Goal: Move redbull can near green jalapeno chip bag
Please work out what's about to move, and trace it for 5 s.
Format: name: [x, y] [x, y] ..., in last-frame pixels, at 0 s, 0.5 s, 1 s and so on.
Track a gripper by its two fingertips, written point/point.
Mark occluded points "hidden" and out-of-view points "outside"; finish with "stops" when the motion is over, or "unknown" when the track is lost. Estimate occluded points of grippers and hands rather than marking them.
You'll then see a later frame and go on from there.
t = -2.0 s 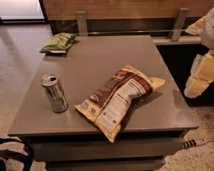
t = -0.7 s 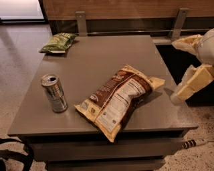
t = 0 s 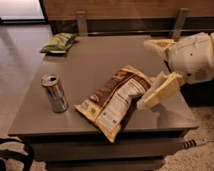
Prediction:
silver Red Bull can: [55, 93] [55, 93] [55, 93] [55, 93] [55, 93] [55, 93] [55, 93] [54, 92] [54, 89] [53, 90] [56, 86]
robot gripper with yellow fingers: [145, 44]/[140, 106] [124, 44]/[112, 106] [103, 45]/[84, 106] [94, 51]/[78, 106] [86, 58]/[72, 106] [78, 61]/[65, 108] [68, 62]/[57, 111] [58, 67]/[49, 103] [54, 73]/[48, 93] [53, 74]/[47, 94] [55, 70]/[49, 89]

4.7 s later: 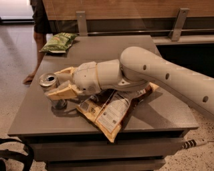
silver Red Bull can: [52, 91] [57, 84] [65, 69] [77, 55] [84, 46] [89, 40] [86, 36] [80, 34] [76, 37] [76, 41] [77, 42]
robot gripper with yellow fingers: [52, 75]/[46, 95] [57, 68]/[50, 85] [65, 53]/[59, 68] [76, 41]/[70, 52] [83, 33]/[77, 43] [89, 28]/[83, 37] [86, 25]/[80, 33] [80, 24]/[74, 31] [76, 27]/[70, 34] [75, 30]/[70, 38] [77, 32]/[71, 39]

